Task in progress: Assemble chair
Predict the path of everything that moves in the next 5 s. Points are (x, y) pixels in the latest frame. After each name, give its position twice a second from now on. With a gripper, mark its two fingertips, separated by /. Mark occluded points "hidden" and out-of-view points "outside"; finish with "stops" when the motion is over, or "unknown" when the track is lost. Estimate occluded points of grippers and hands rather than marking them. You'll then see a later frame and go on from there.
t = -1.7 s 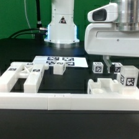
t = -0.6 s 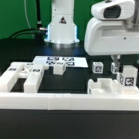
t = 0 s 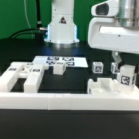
white chair leg: (127, 79) (128, 79) (129, 78) (128, 78) (128, 78) (128, 78) (128, 78) (128, 78) (118, 77) (115, 78) (116, 78)
white chair seat: (113, 89) (113, 89) (113, 89) (113, 89) (113, 89) (113, 89) (113, 89) (113, 89) (103, 87) (100, 88) (101, 88)
gripper: (123, 70)/(135, 72) (125, 69)/(135, 72) (128, 69)/(134, 73) (126, 69)/(135, 74) (119, 68)/outside (115, 69)/outside (115, 70)/outside (121, 71)/(135, 71) (117, 70)/(129, 71) (111, 68)/(122, 71) (93, 46)/(119, 48)

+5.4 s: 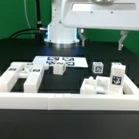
gripper: (89, 46)/(115, 48) (77, 46)/(102, 47) (72, 48)/(97, 48) (51, 57)/(74, 59) (49, 60)/(71, 61) (51, 64)/(72, 63) (46, 64)/(67, 66) (48, 64)/(68, 65) (48, 62)/(68, 63) (49, 64)/(69, 65) (53, 67)/(73, 68)

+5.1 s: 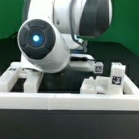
white chair leg: (60, 68) (62, 67) (62, 58) (61, 56) (63, 59) (67, 62) (70, 64) (73, 65) (84, 61) (88, 62) (88, 62)
gripper: (52, 67)/(72, 68) (57, 67)/(66, 68) (57, 61)/(66, 62) (56, 54)/(66, 55) (59, 55)/(70, 56) (62, 58)/(72, 59) (65, 48)/(77, 48) (72, 49)/(83, 49) (78, 46)/(91, 46) (84, 45)/(97, 45) (84, 45)/(97, 45)

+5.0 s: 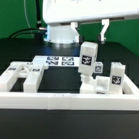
white chair leg: (117, 78) (117, 78) (117, 78) (117, 78) (117, 78) (118, 78) (118, 77) (119, 77) (121, 77) stops
white chair leg: (88, 62) (91, 63) (95, 65) (96, 68) (93, 69) (91, 71) (91, 73) (92, 74) (92, 75) stops
white chair seat: (102, 88) (102, 88) (102, 88) (102, 88) (102, 88) (102, 88) (103, 87) (104, 87) (105, 87) stops
gripper: (84, 45)/(97, 45) (85, 44)/(98, 44) (92, 49)/(104, 48) (93, 52)/(105, 51) (91, 53)/(103, 52) (87, 54)/(99, 53) (89, 58)/(101, 58) (91, 58)/(105, 58) (77, 53)/(104, 53) (69, 49)/(97, 49) (69, 52)/(98, 52)

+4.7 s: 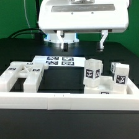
white chair leg: (121, 77) (121, 77) (121, 77) (121, 77) (121, 77) (121, 77) (121, 77) (121, 77) (124, 77) (125, 76) (125, 76)
white chair leg: (93, 75) (93, 75) (93, 75) (93, 75) (93, 75) (93, 75) (92, 75) (92, 76) (95, 76) (96, 76) (97, 76)
white chair seat: (105, 88) (105, 88) (105, 88) (105, 88) (105, 88) (105, 88) (105, 88) (105, 88) (107, 87) stops
gripper: (68, 50)/(97, 50) (72, 53)/(101, 52) (76, 54)/(105, 54) (77, 58)/(102, 56) (82, 62)/(101, 58) (82, 67)/(98, 62) (87, 68)/(94, 65) (87, 67)/(97, 66) (89, 67)/(101, 67) (91, 67)/(103, 68) (95, 67)/(103, 69)

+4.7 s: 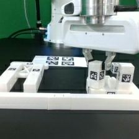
gripper: (94, 67)/(104, 69) (96, 67)/(103, 70) (92, 66)/(108, 70) (89, 66)/(114, 69) (84, 67)/(112, 67) (83, 69)/(110, 67) (90, 68)/(102, 67) (91, 67)/(102, 68) (92, 67)/(101, 69) (95, 66)/(100, 69) (92, 65)/(105, 71)

